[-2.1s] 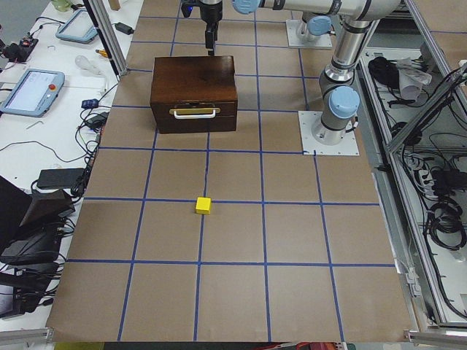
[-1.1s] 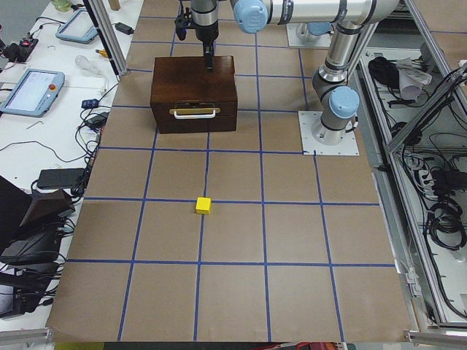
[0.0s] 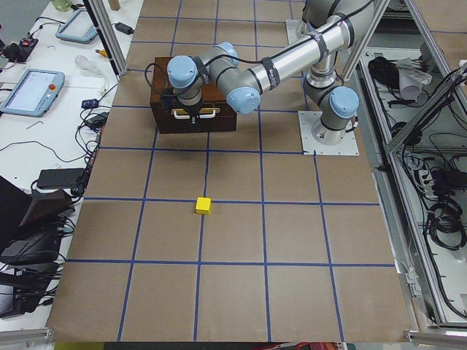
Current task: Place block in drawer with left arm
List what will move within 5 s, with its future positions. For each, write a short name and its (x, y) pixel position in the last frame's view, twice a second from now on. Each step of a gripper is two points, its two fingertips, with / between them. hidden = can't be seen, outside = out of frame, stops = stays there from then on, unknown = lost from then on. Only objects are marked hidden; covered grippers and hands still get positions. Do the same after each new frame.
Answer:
robot's left gripper: (198, 129)/(197, 108) (198, 132)/(197, 111) (199, 134)/(198, 114) (197, 133)/(197, 113) (197, 133)/(196, 113) (196, 134)/(196, 115) (197, 135)/(197, 115) (196, 137)/(196, 117) (196, 138)/(196, 118) (196, 140)/(196, 120) (196, 144)/(196, 124)

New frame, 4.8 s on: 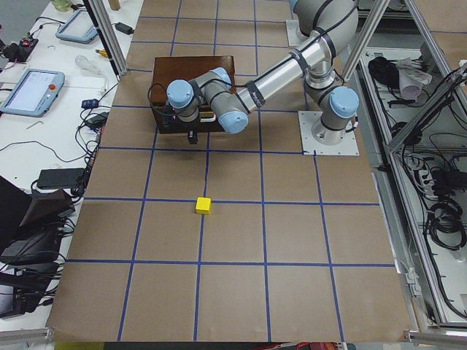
wooden drawer with white handle: (195, 103) (195, 107) (195, 110) (195, 114) (196, 117) (196, 120) (196, 123) stops
robot's left gripper: (196, 141)/(196, 122) (196, 147)/(196, 127) (197, 152)/(196, 132) (198, 155)/(197, 135) (198, 158)/(197, 137) (198, 160)/(197, 140) (199, 165)/(198, 145) (197, 165)/(196, 144) (194, 165)/(195, 144) (195, 181)/(204, 161) (192, 196)/(211, 181)

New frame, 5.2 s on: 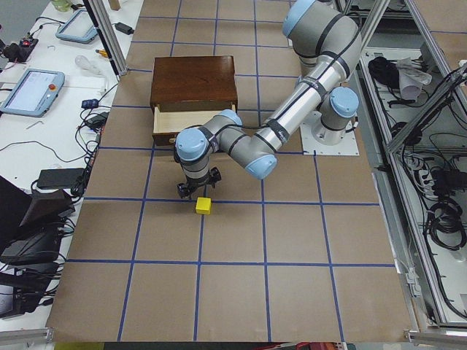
yellow block: (204, 206) (204, 206) (204, 206) (204, 206) (204, 206) (204, 206) (204, 206) (203, 206) (203, 202) (204, 183) (200, 149)
robot's left gripper: (191, 198)/(212, 188) (194, 201)/(217, 200) (195, 200)/(218, 202) (195, 203)/(217, 204) (195, 205)/(217, 207) (194, 206)/(214, 208) (198, 207)/(210, 209) (198, 207)/(210, 209) (197, 204)/(210, 205) (198, 185)/(212, 185) (194, 148)/(208, 148)

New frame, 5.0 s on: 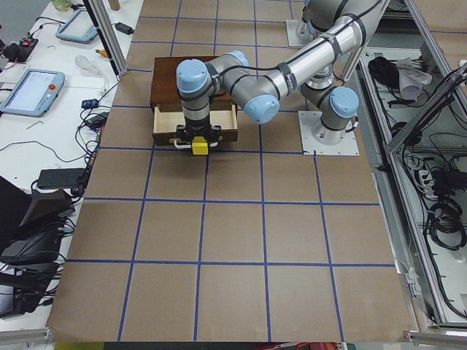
yellow block: (200, 146) (196, 120) (197, 115) (198, 117) (199, 119) stops
robot's left gripper: (194, 145)/(208, 145) (191, 121)/(204, 121) (193, 119)/(206, 118) (194, 120)/(207, 120) (195, 122)/(208, 121) (194, 123)/(207, 122) (189, 123)/(209, 121) (186, 116)/(208, 115) (190, 95)/(212, 92) (199, 71)/(218, 63) (201, 64)/(216, 53)

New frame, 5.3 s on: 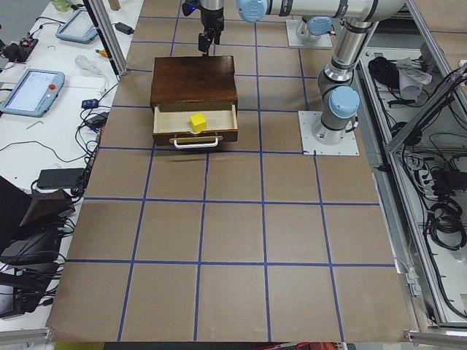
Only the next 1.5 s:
robot's left gripper: (206, 59)/(216, 46) (214, 54)/(217, 40) stops

